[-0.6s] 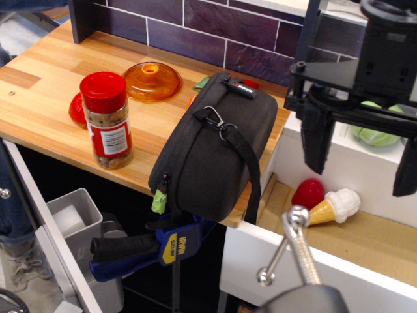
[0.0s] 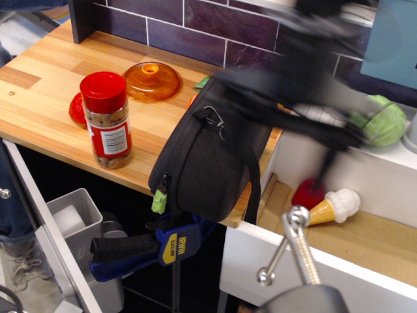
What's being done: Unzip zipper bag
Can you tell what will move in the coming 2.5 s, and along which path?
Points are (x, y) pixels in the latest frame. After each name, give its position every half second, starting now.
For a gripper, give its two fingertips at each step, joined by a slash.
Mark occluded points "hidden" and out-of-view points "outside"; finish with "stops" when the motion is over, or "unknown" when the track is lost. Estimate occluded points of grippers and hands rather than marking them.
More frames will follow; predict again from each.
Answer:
black robot gripper: (240, 160)/(315, 188) (130, 182)/(193, 208) (104, 194)/(151, 221) (120, 205)/(161, 230) (138, 211)/(157, 225) (146, 213)/(156, 218)

